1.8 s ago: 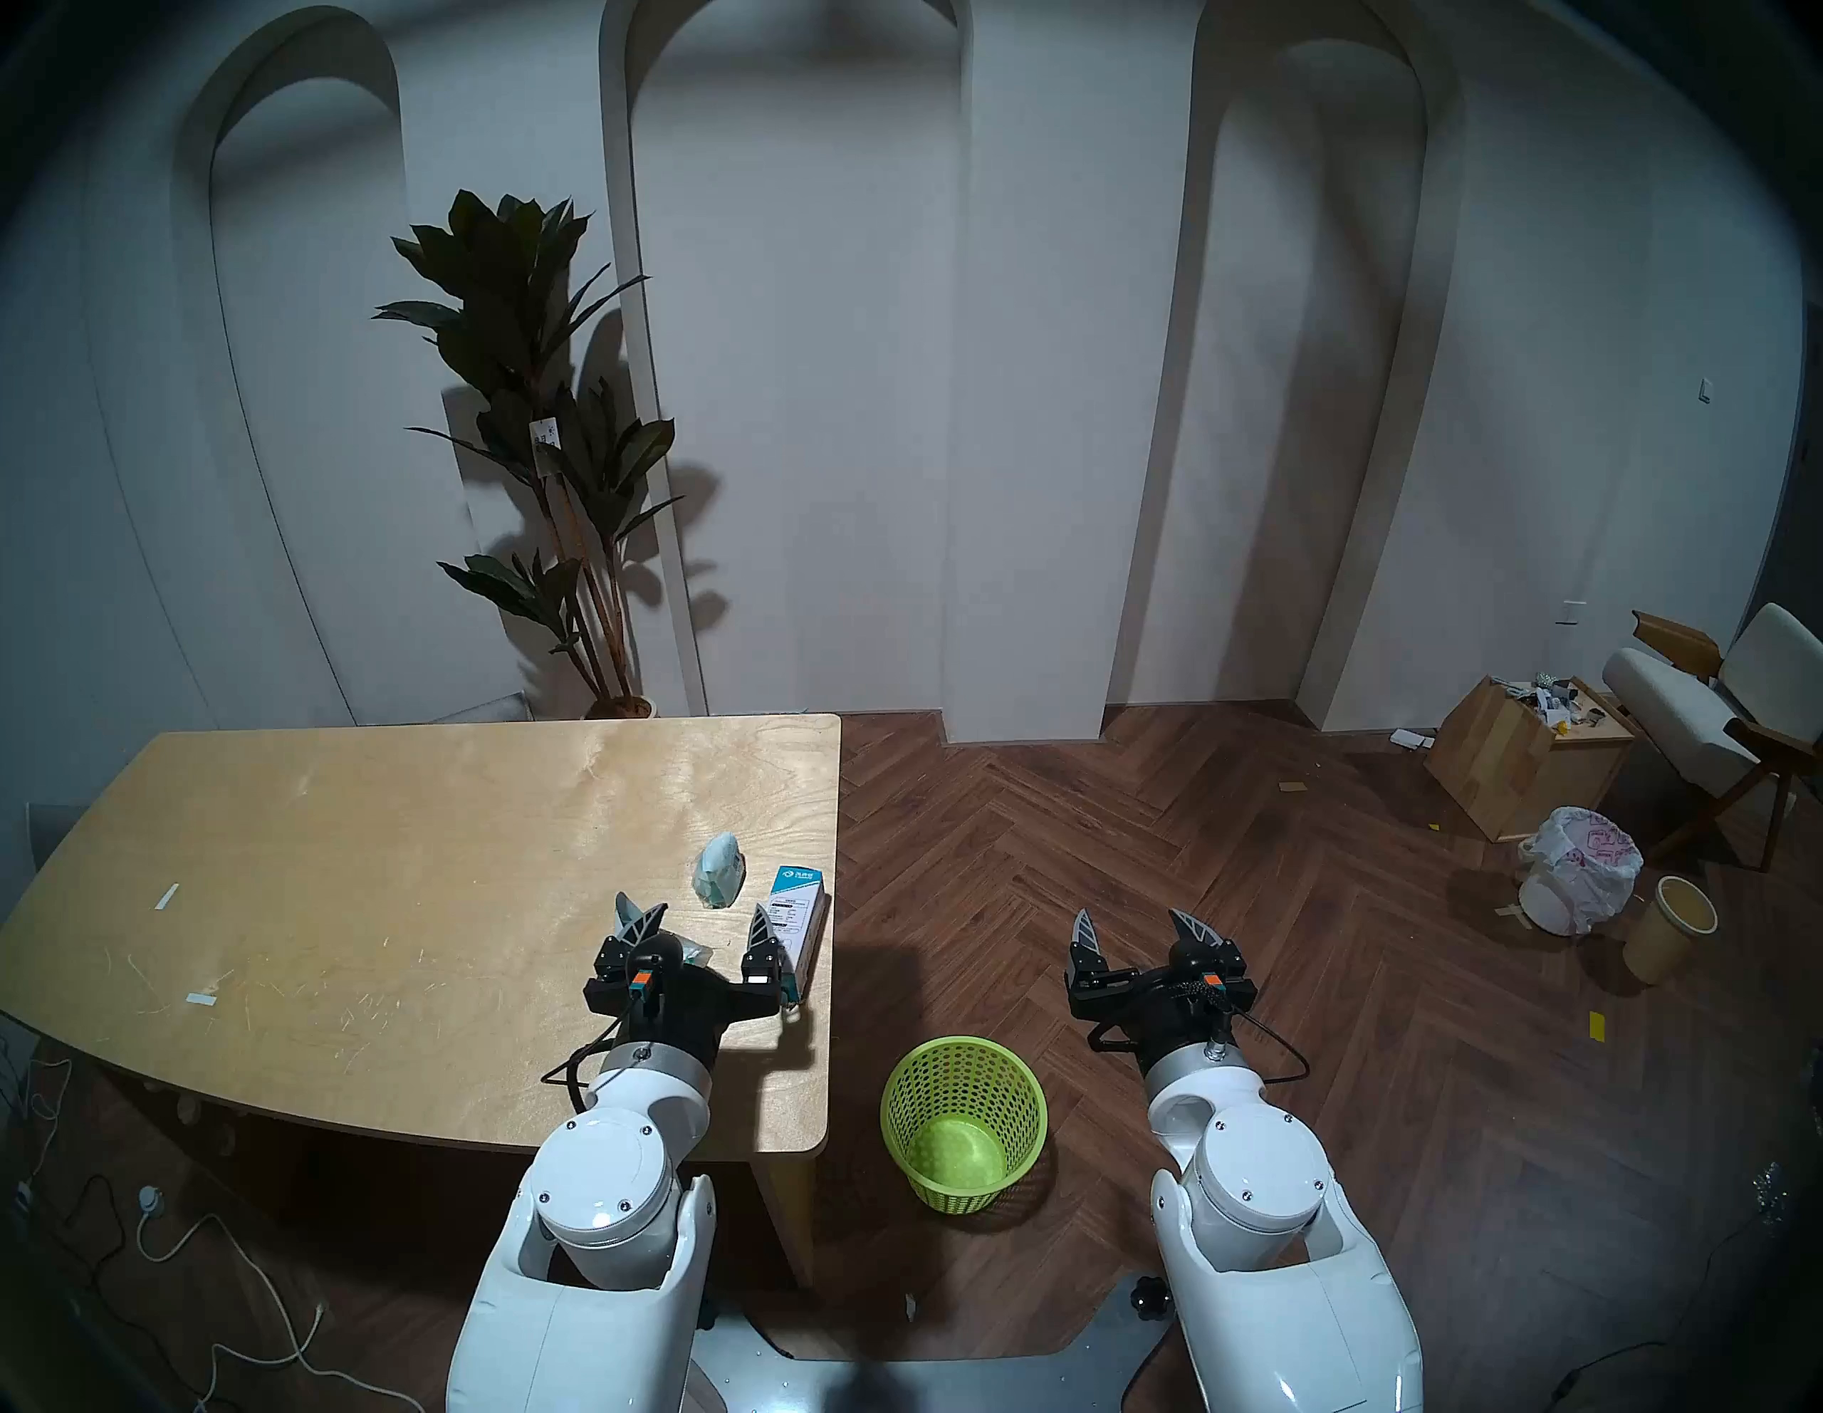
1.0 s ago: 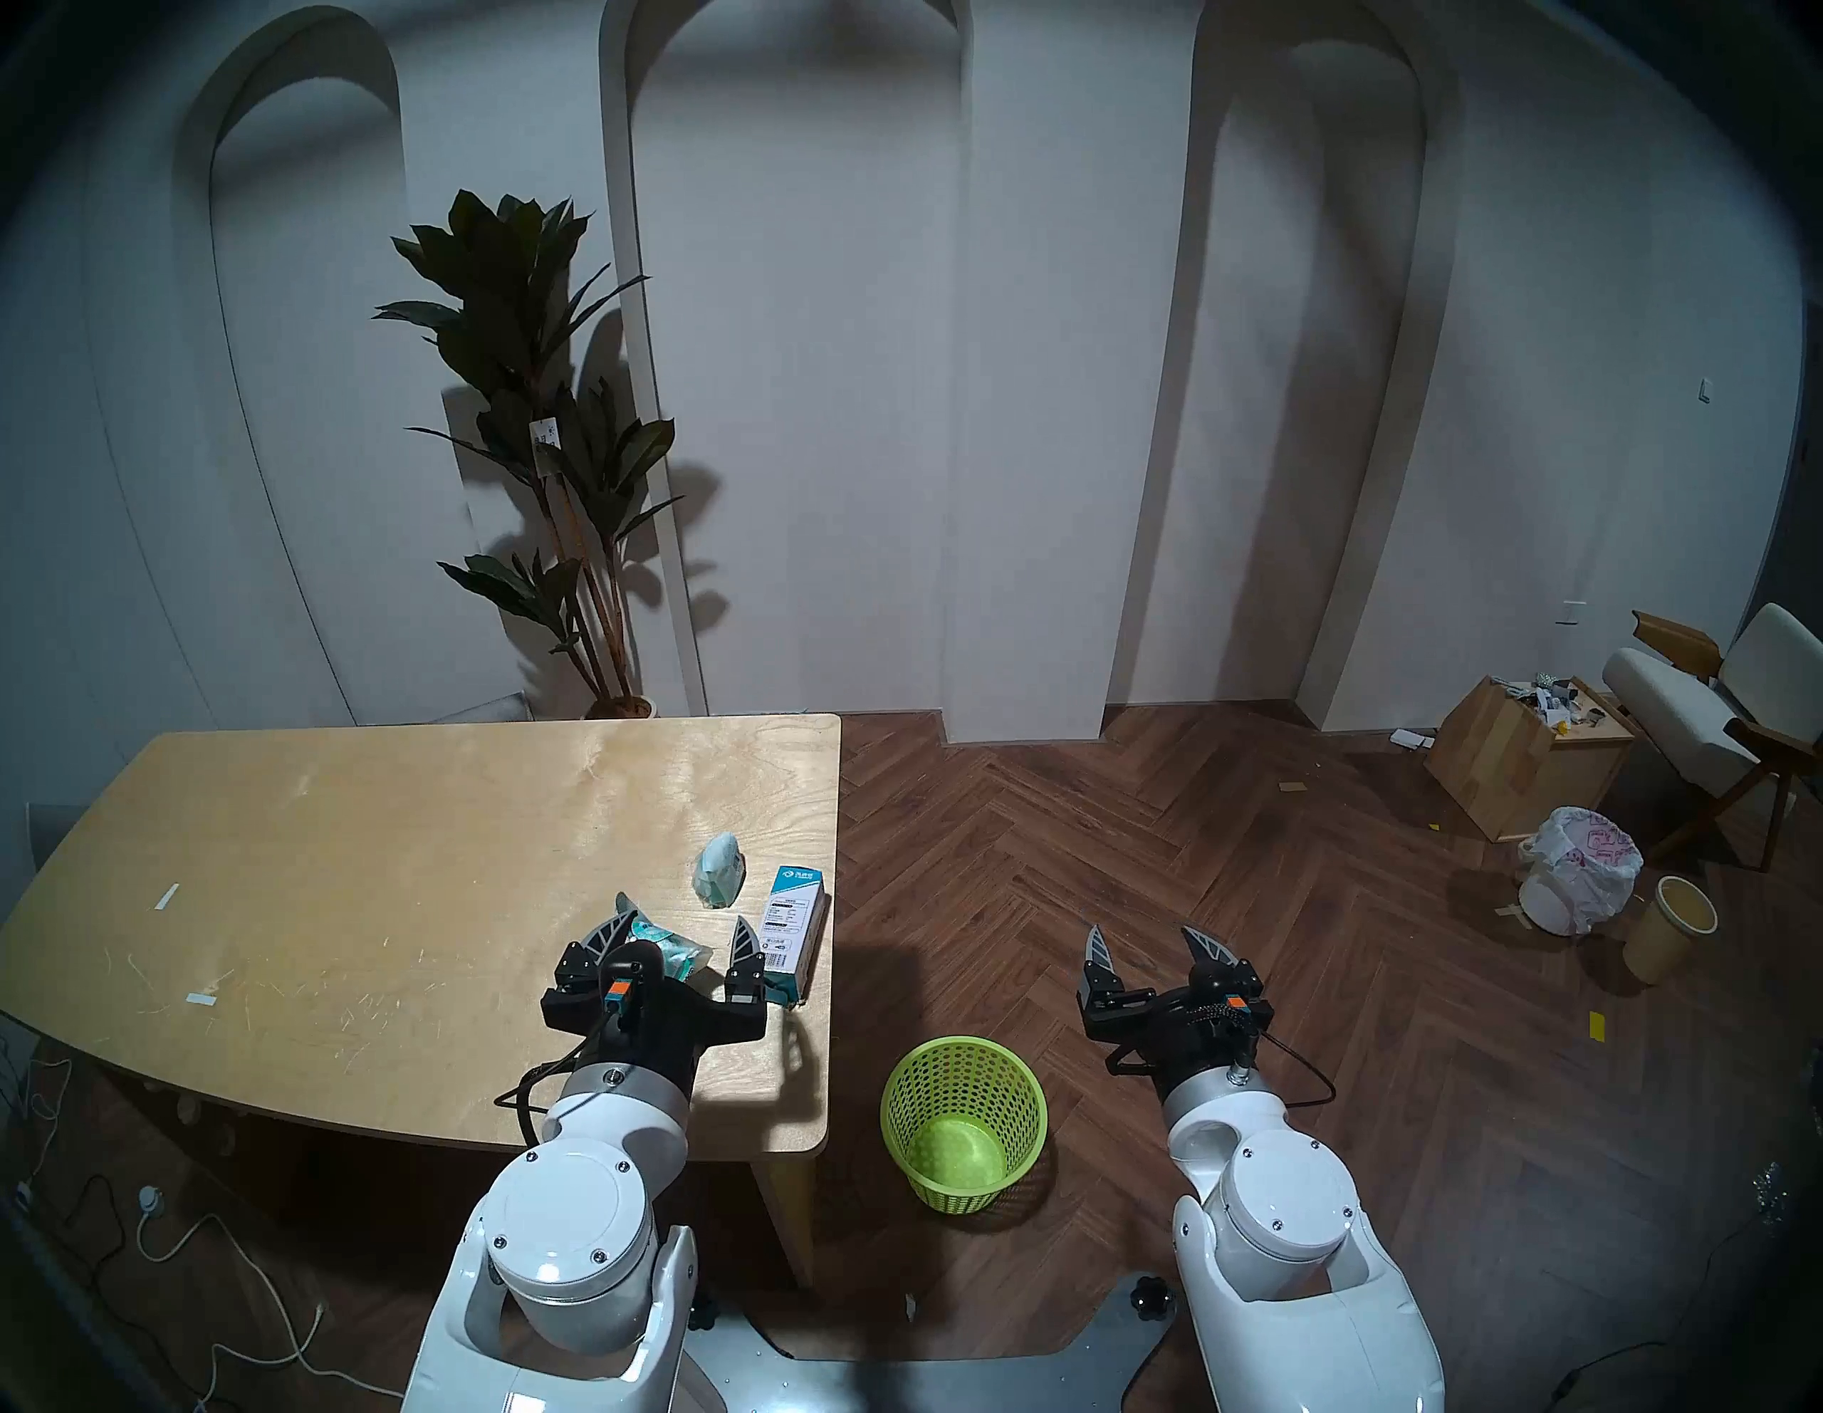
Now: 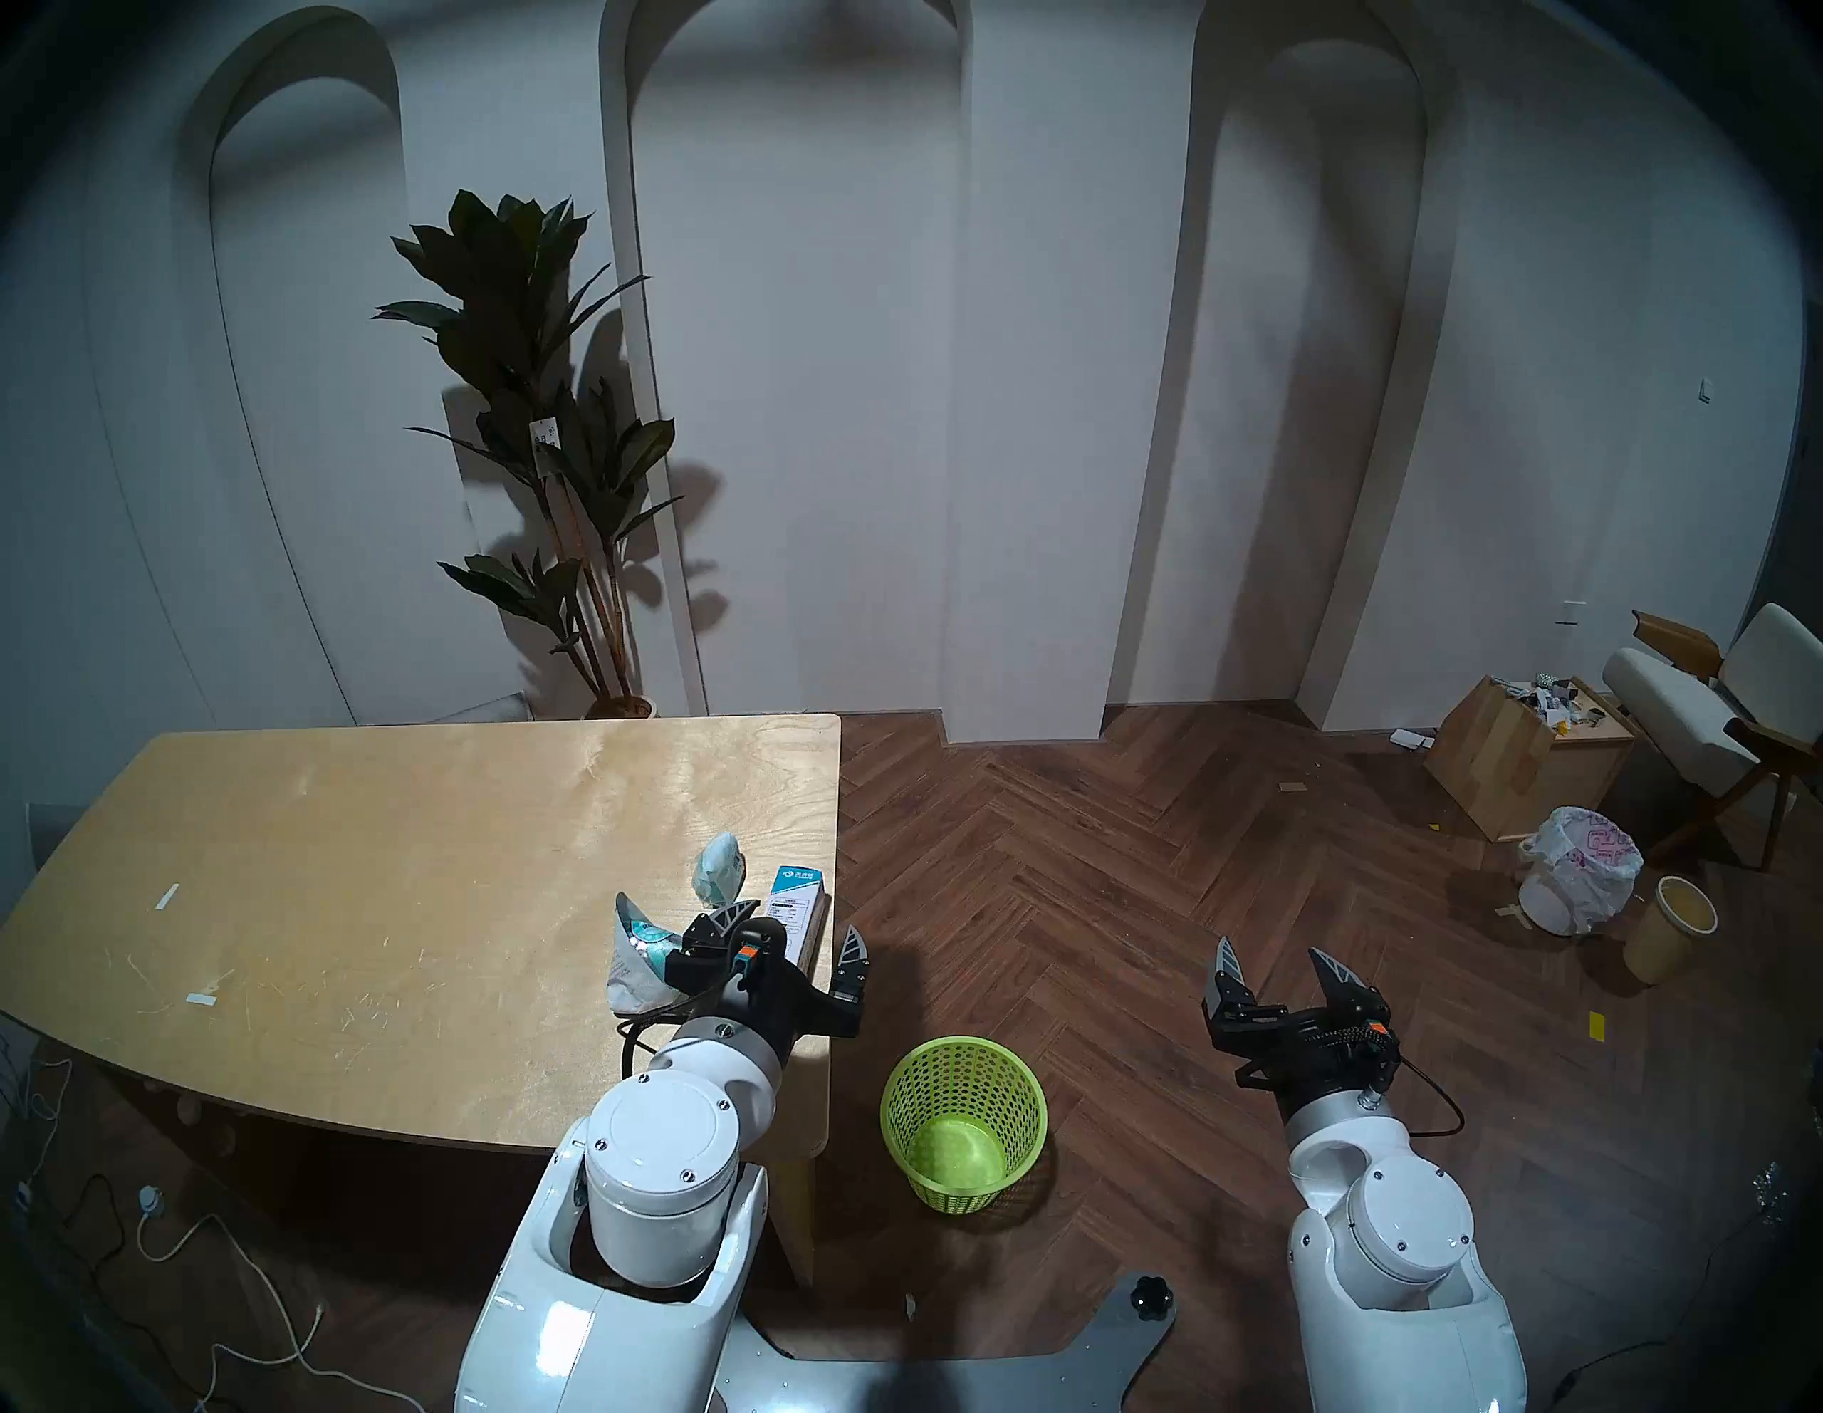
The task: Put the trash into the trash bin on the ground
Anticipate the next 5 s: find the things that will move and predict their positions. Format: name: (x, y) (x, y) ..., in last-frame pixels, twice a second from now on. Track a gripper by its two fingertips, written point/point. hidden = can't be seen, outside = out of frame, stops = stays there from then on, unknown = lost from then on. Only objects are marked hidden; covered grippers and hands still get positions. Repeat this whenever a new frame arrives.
blue and white carton: (792, 932) (792, 932) (792, 932) (792, 932) (792, 932) (805, 913) (872, 890) (932, 875) (957, 882) (977, 880) (977, 877)
robot's left gripper: (761, 898)/(849, 923) (778, 882)/(859, 908) (754, 879)/(832, 902) (745, 879)/(823, 899) (755, 897)/(828, 915) (786, 895)/(825, 905) (851, 865)/(890, 878) (924, 845)/(960, 860) (942, 864)/(976, 880) (963, 859)/(995, 875) (963, 854)/(994, 870)

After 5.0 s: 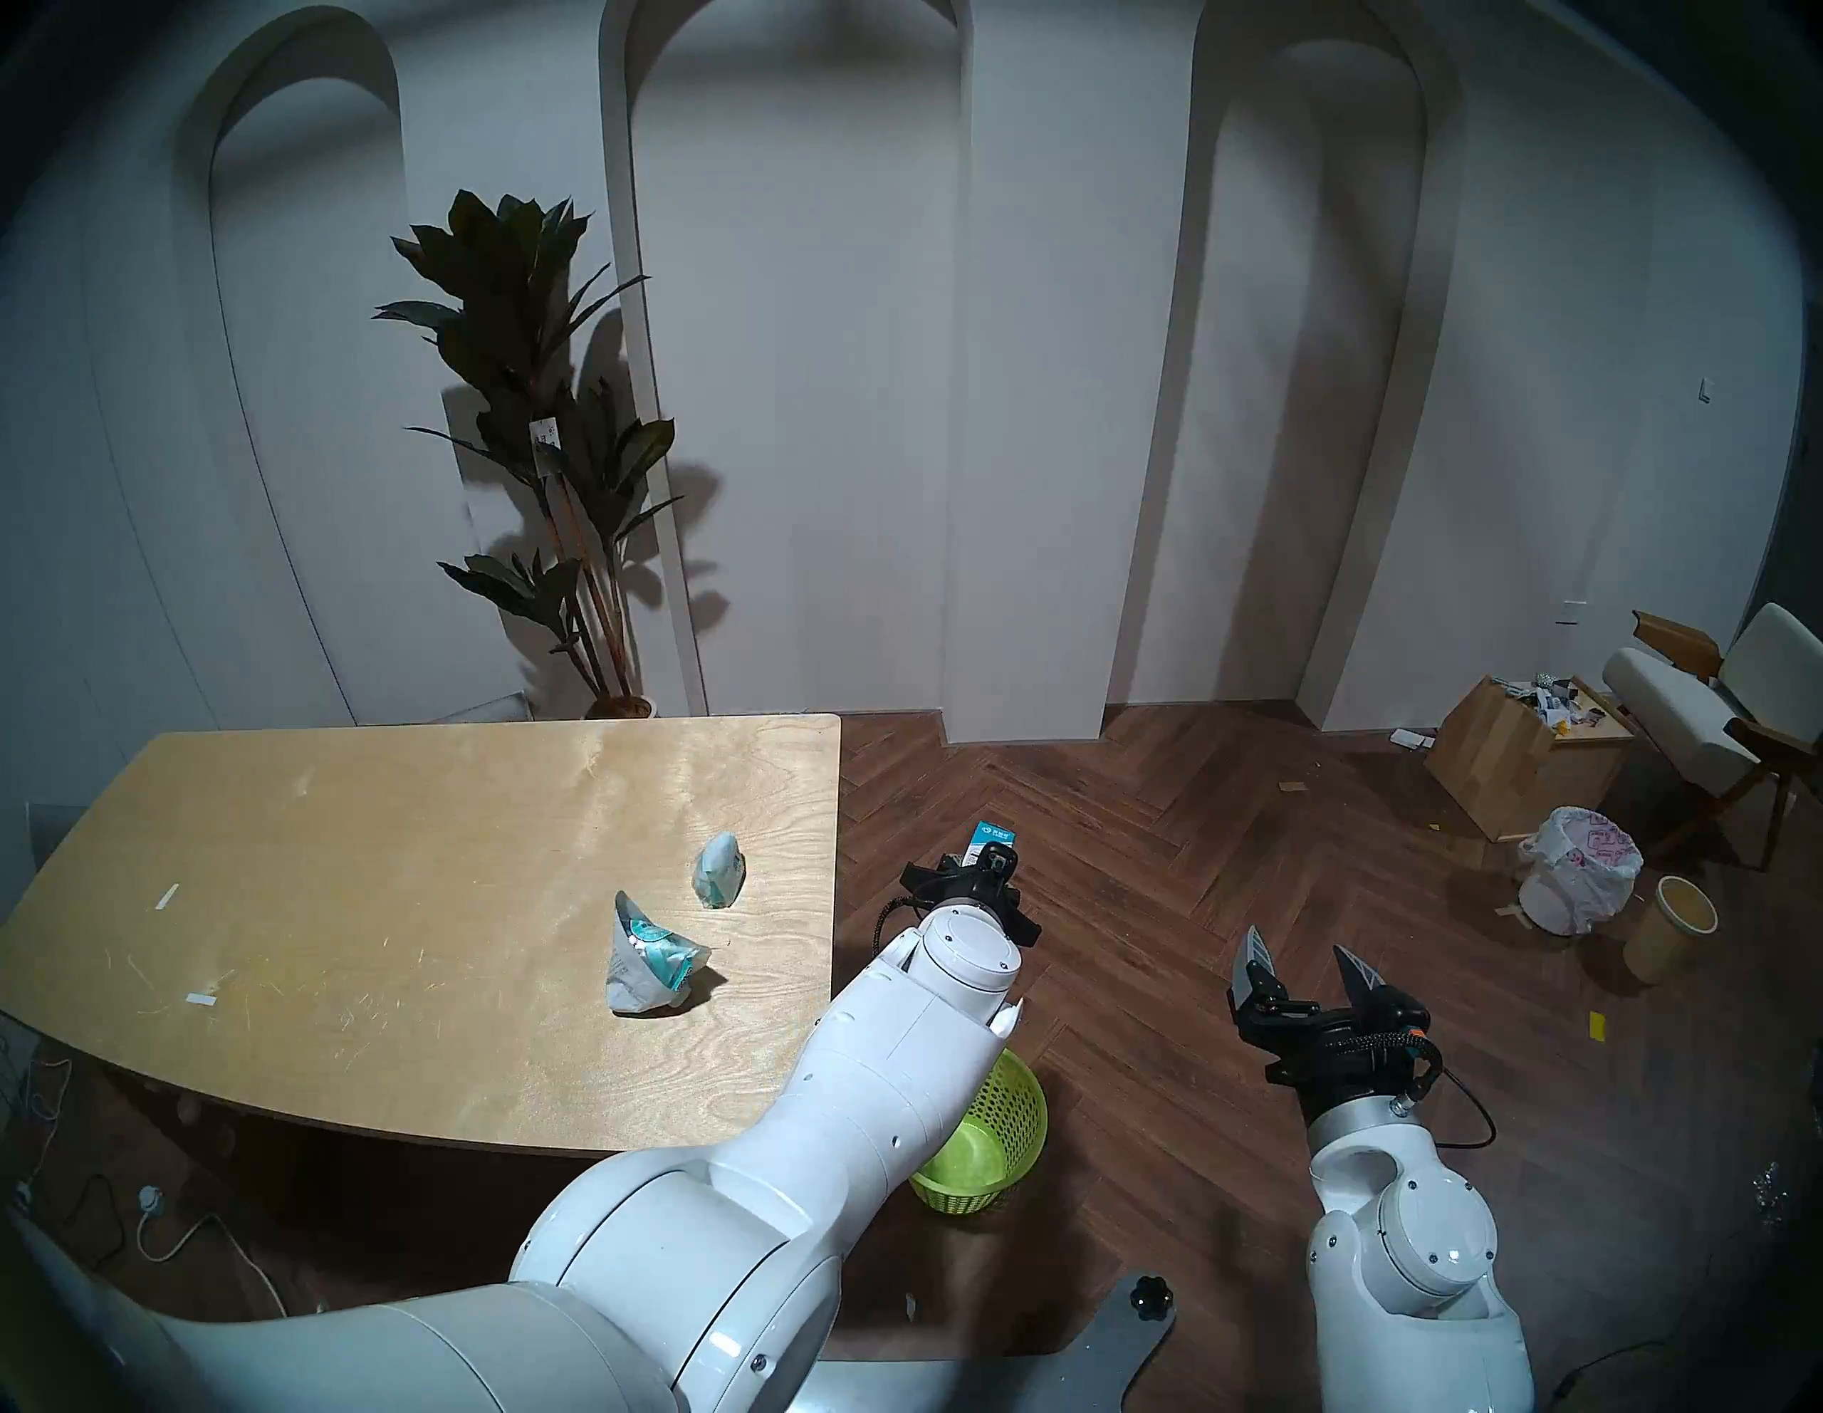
blue and white carton: (977, 877) (974, 872) hidden hidden (963, 1157) stops
robot's left gripper: (963, 854)/(994, 870) (958, 846)/(989, 861) (935, 836)/(995, 860) (928, 832)/(991, 854) (930, 763)/(998, 780) (886, 681)/(959, 693) (751, 655)/(828, 659) (586, 649)/(670, 646) (401, 686)/(493, 677) (304, 720)/(403, 709) (266, 736)/(370, 731)
robot's right gripper: (1333, 951)/(1252, 933) (1334, 952)/(1253, 933) (1334, 952)/(1253, 933) (1335, 952)/(1254, 933) (1334, 953)/(1253, 934) (1289, 942)/(1209, 926) (1212, 922)/(1133, 913) (1136, 902)/(1056, 900) (1051, 888)/(971, 898) (965, 881)/(886, 903) (899, 878)/(822, 906)

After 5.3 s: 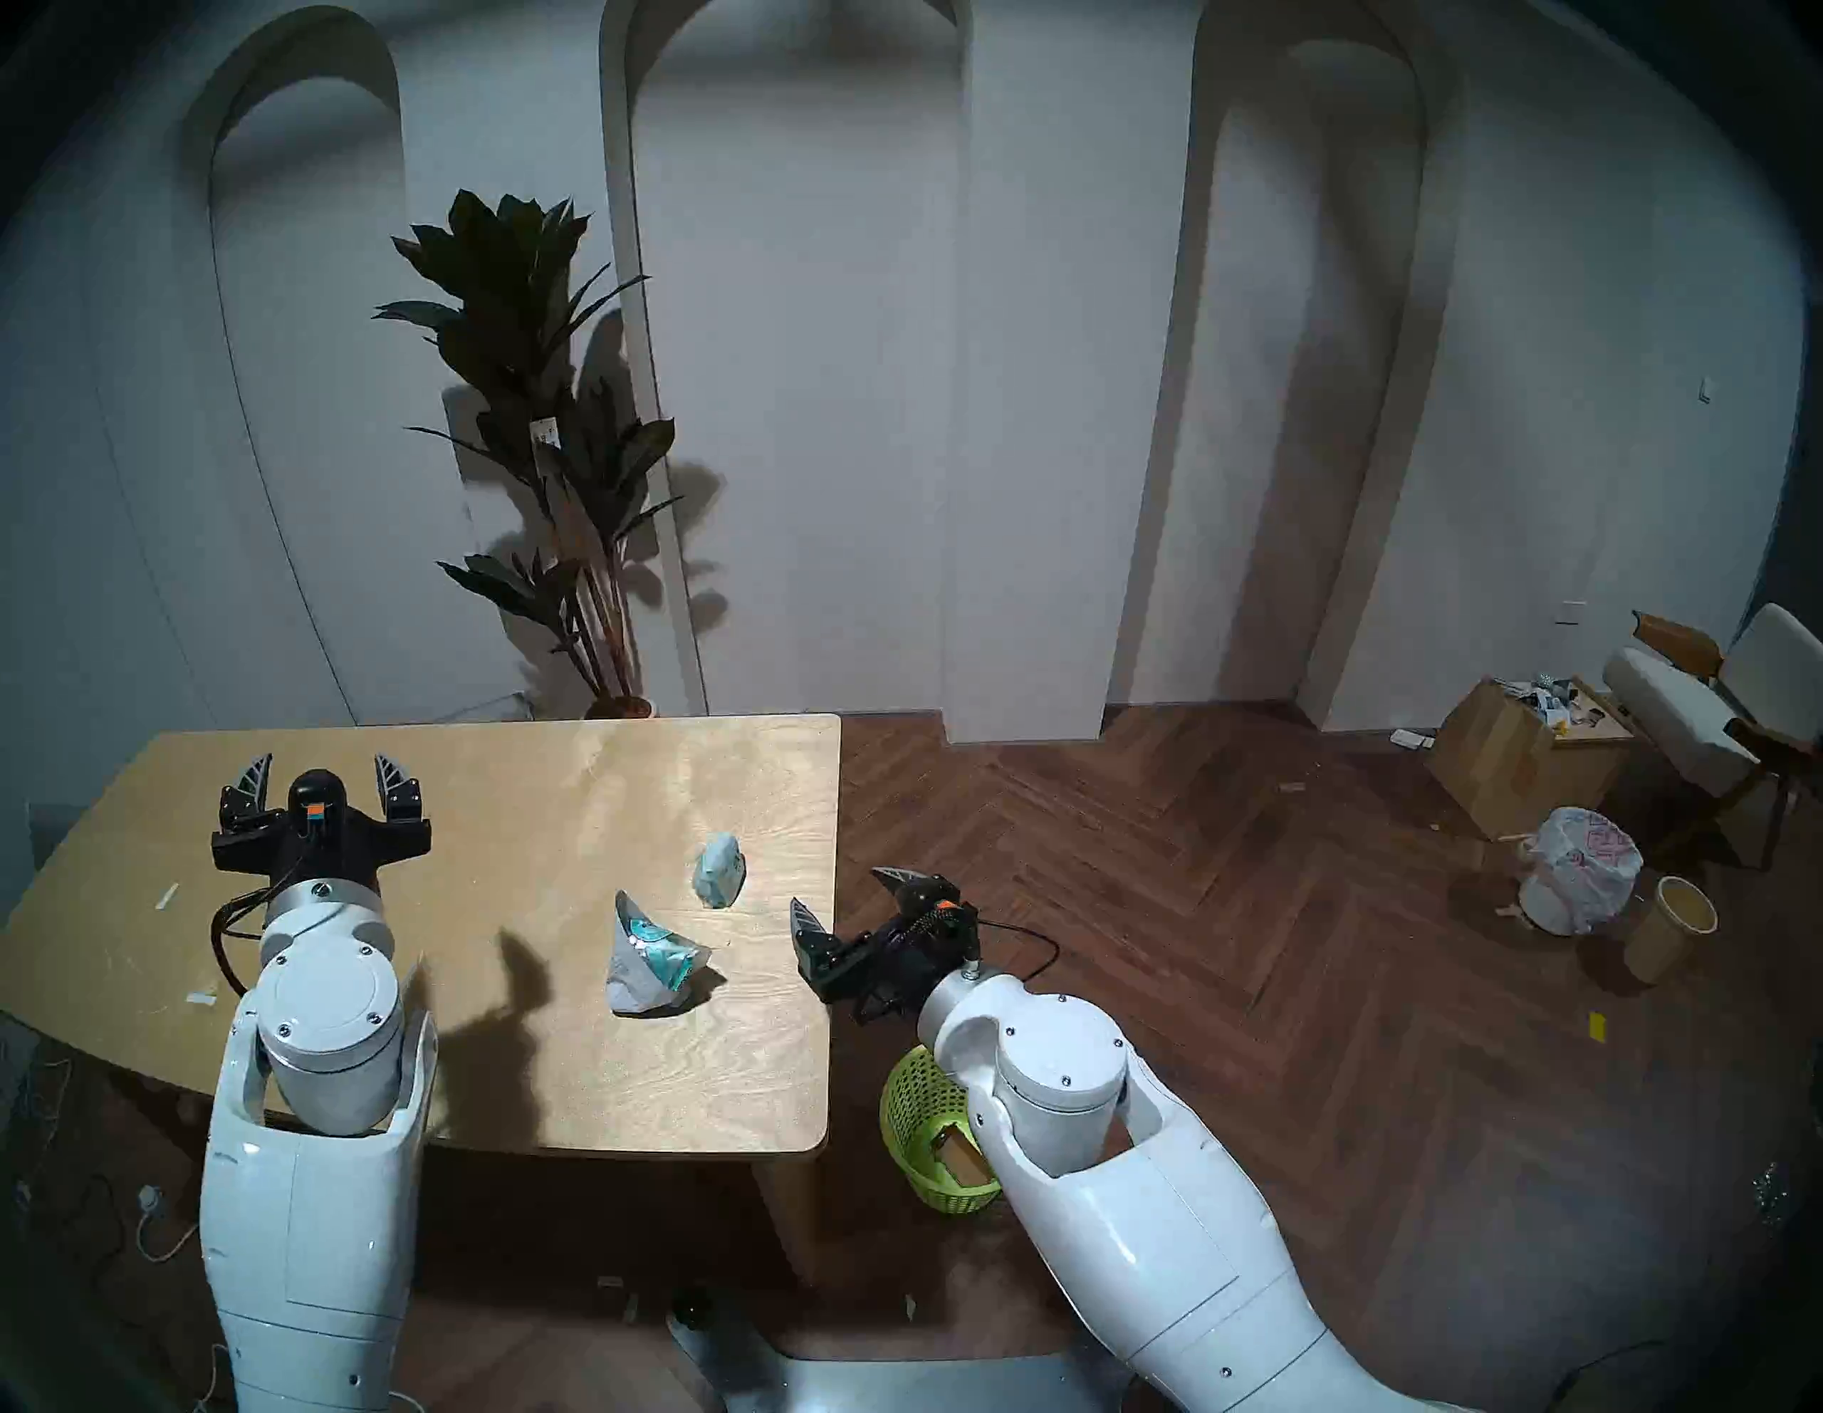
pale blue crumpled wad: (718, 869) (718, 869) (718, 869) (718, 869) (718, 869) (721, 868) (729, 866) (761, 826) (816, 775) (887, 797) (931, 852)
robot's left gripper: (265, 748)/(371, 746) (277, 764)/(385, 769) (294, 781)/(400, 793) (306, 798)/(410, 816) (314, 812)/(415, 834) (319, 823)/(417, 847) (323, 827)/(420, 853) (326, 825)/(420, 854) (371, 816)/(460, 844) (421, 763)/(512, 793) (426, 745)/(518, 774)
robot's right gripper: (873, 877)/(797, 906) (838, 866)/(765, 895) (802, 868)/(731, 896) (775, 867)/(705, 895) (757, 867)/(687, 892) (756, 872)/(685, 893) (737, 875)/(713, 881) (734, 839)/(725, 840) (801, 780)/(794, 780) (873, 800)/(867, 800) (921, 872)/(914, 873)

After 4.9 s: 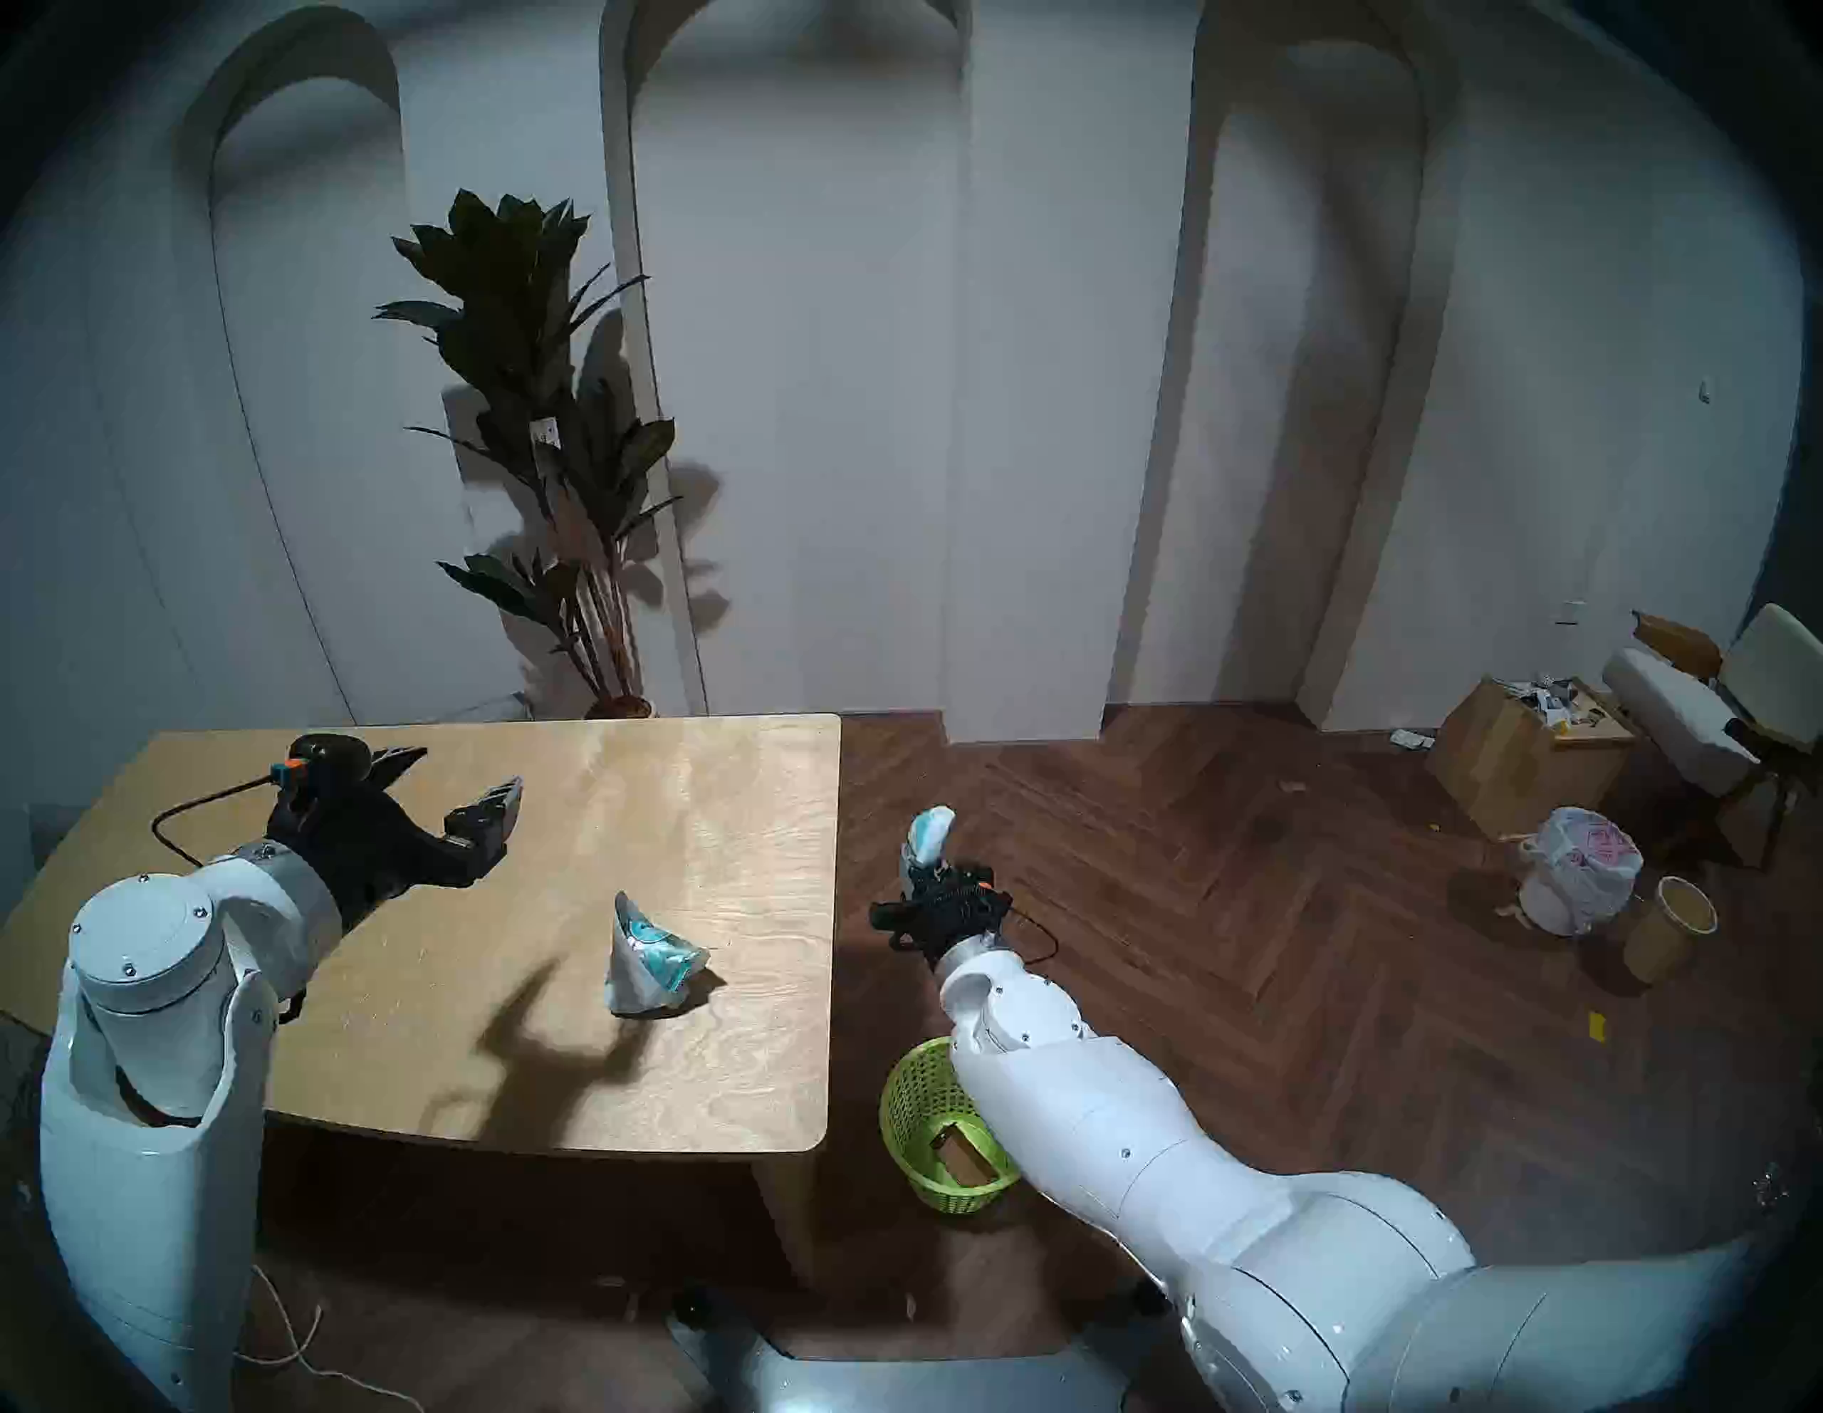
pale blue crumpled wad: (926, 840) (954, 897) (962, 904) (967, 903) (967, 903) (959, 1009) (955, 1095) (957, 1120) (960, 1146) stops
robot's left gripper: (429, 745)/(521, 775) (414, 755)/(507, 781) (407, 771)/(500, 794) (407, 771)/(500, 796) (407, 769)/(501, 795) (433, 771)/(525, 797) (441, 768)/(533, 793) (434, 751)/(529, 777) (478, 752)/(572, 777) (527, 793)/(615, 815) (557, 845)/(641, 860)
robot's right gripper: (910, 851)/(903, 851) (946, 921)/(940, 922) (946, 918)/(940, 919) (955, 919)/(948, 919) (957, 918)/(951, 918) (997, 949)/(964, 950) (1022, 964)/(959, 964) (1017, 899)/(953, 901) (1076, 868)/(1012, 875) (1173, 887)/(1107, 893) (1273, 896)/(1204, 898)

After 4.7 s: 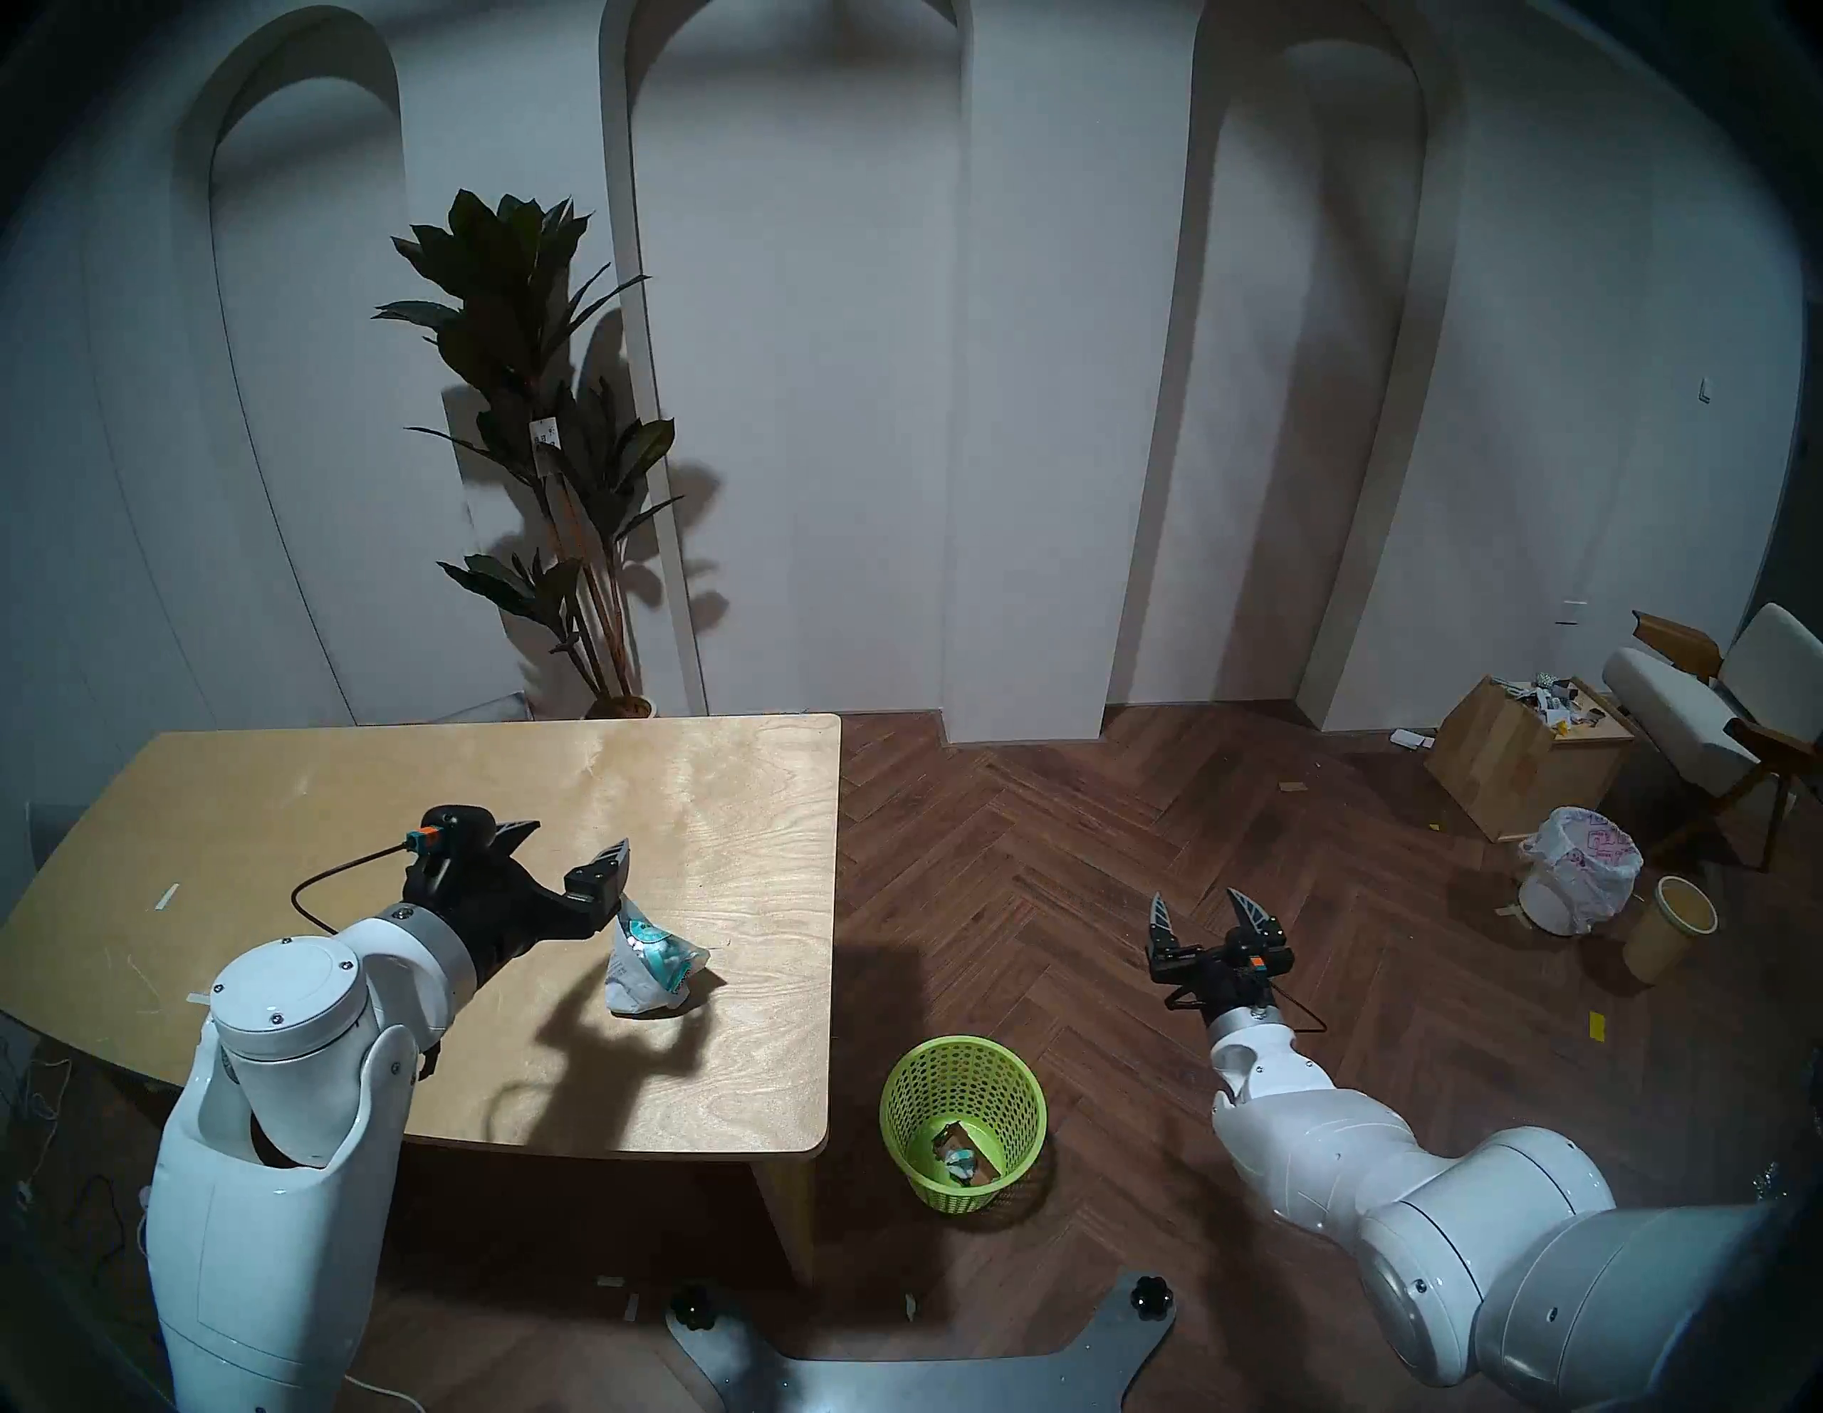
teal and grey snack bag: (652, 960) (652, 960) (652, 960) (652, 959) (648, 956) (667, 921) (700, 865) (734, 809) (811, 779) (890, 776) (956, 785)
robot's left gripper: (541, 818)/(627, 836) (569, 855)/(653, 868) (590, 880)/(674, 889) (587, 912)/(671, 918) (589, 926)/(675, 927) (632, 928)/(646, 927) (652, 873)/(660, 873) (713, 784)/(721, 784) (800, 750)/(807, 751) (882, 745)/(889, 746) (958, 756)/(964, 758)
robot's right gripper: (1222, 892)/(1155, 896) (1296, 895)/(1226, 897) (1309, 896)/(1239, 899) (1306, 887)/(1236, 892) (1306, 875)/(1234, 882) (1311, 861)/(1238, 872) (1324, 862)/(1249, 872) (1387, 853)/(1310, 853) (1475, 824)/(1396, 814) (1491, 913)/(1416, 894) (1512, 985)/(1438, 962)

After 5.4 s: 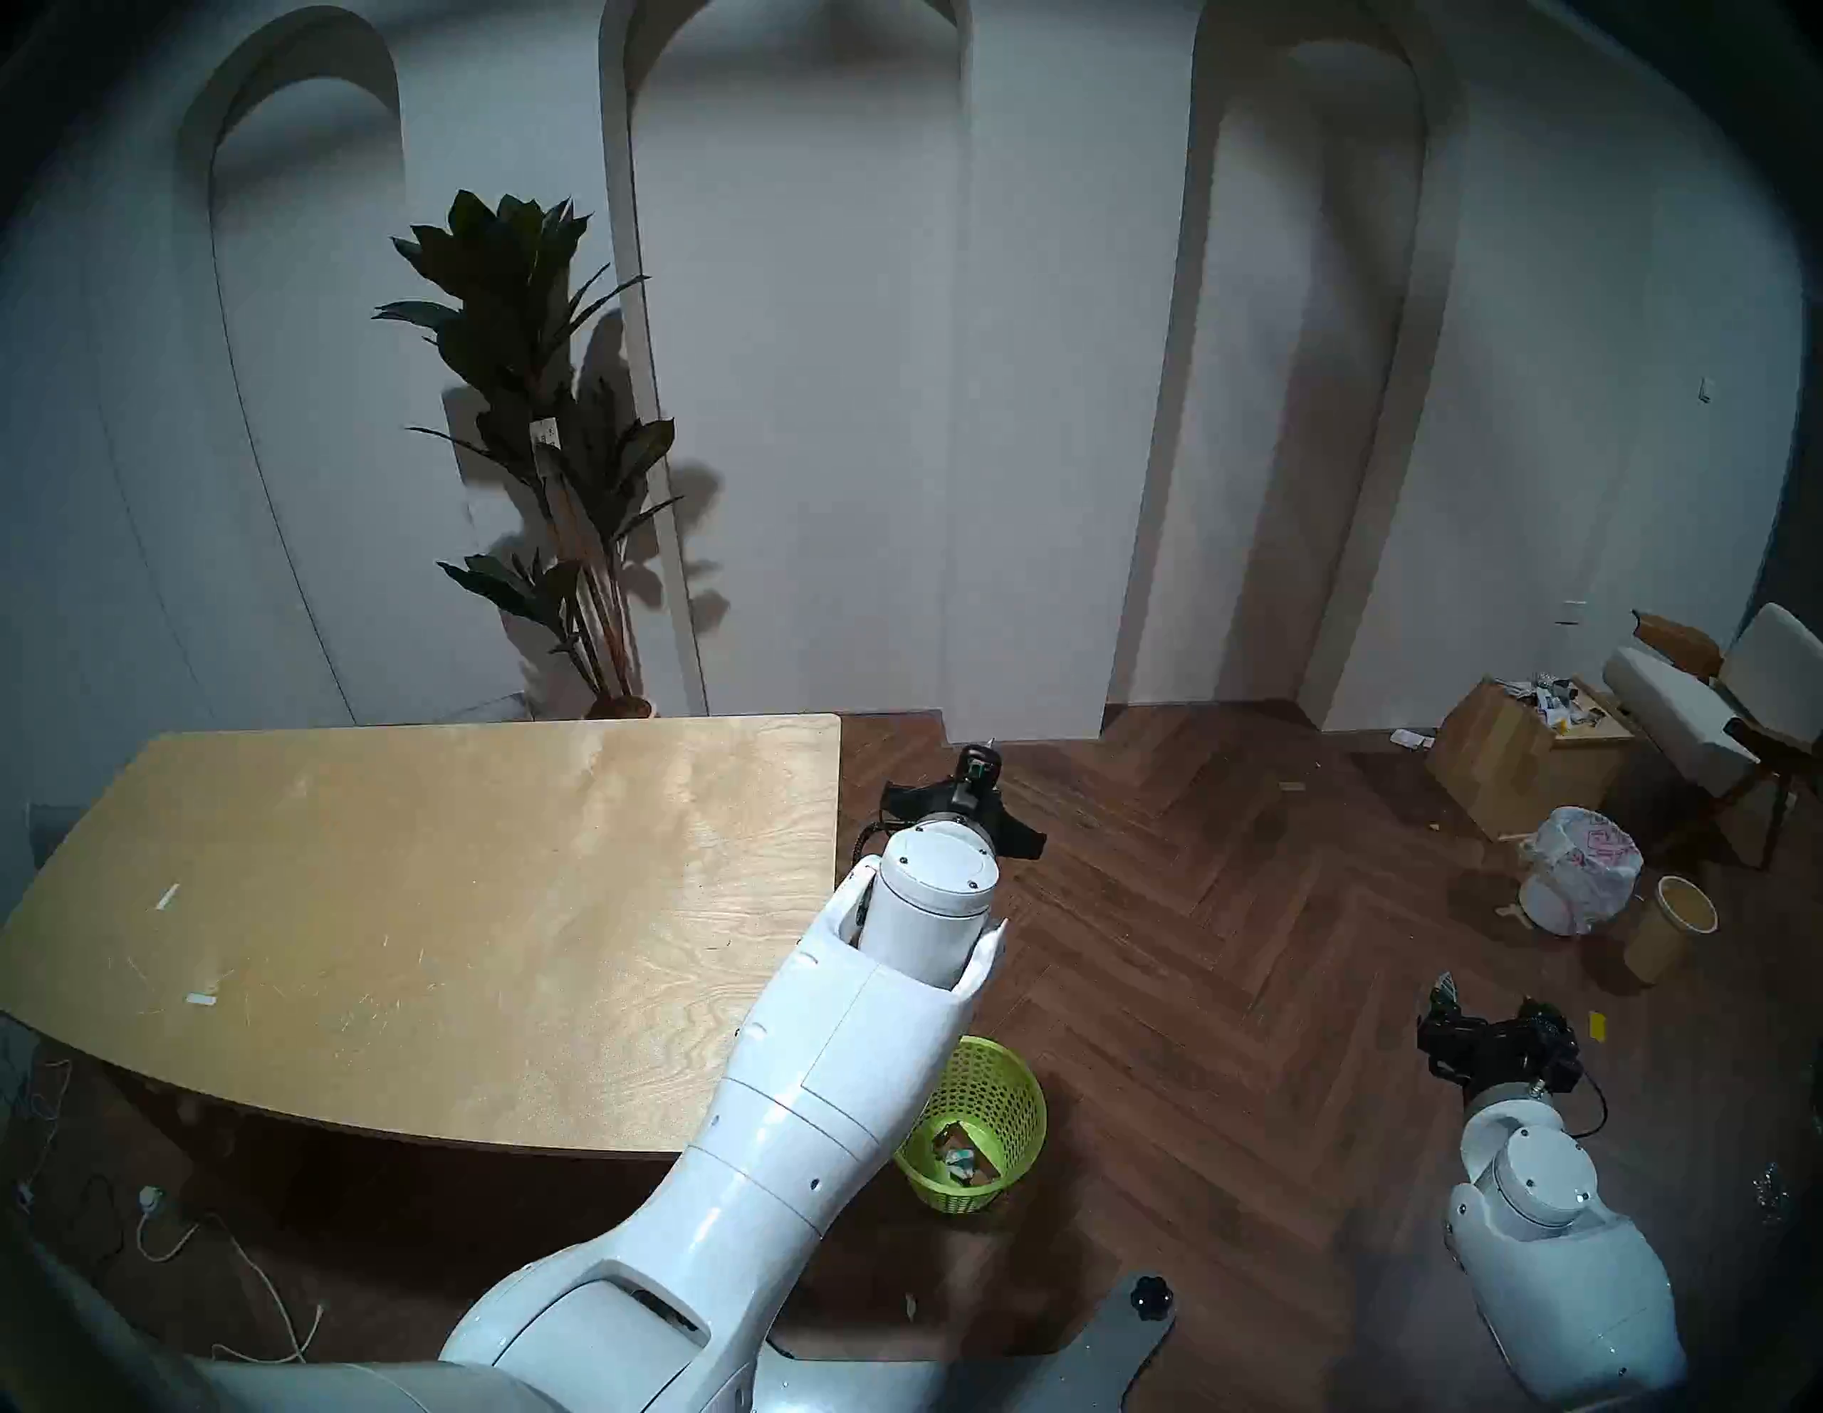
teal and grey snack bag: (974, 800) (968, 803) (959, 804) (964, 822) (955, 831) (946, 840) (949, 837) (957, 840) (962, 845) hidden hidden
robot's left gripper: (976, 773)/(982, 775) (972, 777)/(978, 779) (960, 782)/(966, 784) (960, 801)/(966, 803) (943, 824)/(949, 825) (950, 820)/(956, 822) (956, 818)/(962, 819) (965, 820)/(971, 821) (958, 823)/(979, 828) (937, 824)/(1009, 838) (951, 815)/(1024, 831)
robot's right gripper: (1528, 1000)/(1451, 977) (1551, 1018)/(1472, 996) (1540, 1038)/(1460, 1017) (1525, 1080)/(1451, 1062) (1524, 1055)/(1450, 1036) stops

